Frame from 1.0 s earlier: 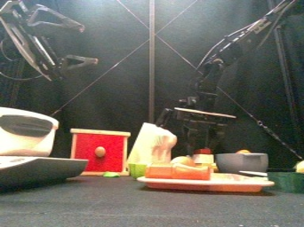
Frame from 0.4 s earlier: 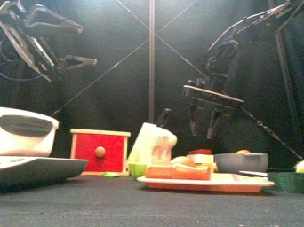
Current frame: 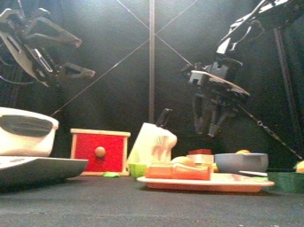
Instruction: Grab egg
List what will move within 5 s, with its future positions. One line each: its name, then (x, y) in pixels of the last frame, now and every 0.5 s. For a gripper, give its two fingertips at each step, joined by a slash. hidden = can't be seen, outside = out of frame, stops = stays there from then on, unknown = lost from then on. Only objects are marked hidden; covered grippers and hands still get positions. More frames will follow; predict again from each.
left gripper: (80, 43)/(94, 73) (105, 60)/(114, 83) (116, 76)/(121, 98) (118, 73)/(122, 95) (119, 71)/(122, 92) stops
right gripper: (199, 134)/(211, 136) (202, 135)/(206, 137) (198, 137)/(204, 141) (195, 147)/(203, 150) (192, 156)/(201, 160) (188, 164)/(199, 168) (182, 166)/(195, 171) (185, 166)/(197, 171) (188, 167)/(199, 171) (191, 167)/(201, 171) (195, 165)/(202, 169)

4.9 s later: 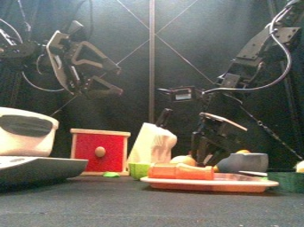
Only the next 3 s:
beige egg: (183, 163) (180, 163) (175, 163) (172, 163) (173, 163) (175, 163) (176, 164)
right gripper: (194, 166)/(202, 171) (197, 158)/(202, 163) (188, 151)/(194, 157) (179, 158)/(187, 164) (174, 161)/(181, 167) (176, 164)/(181, 169) (179, 166)/(183, 170)

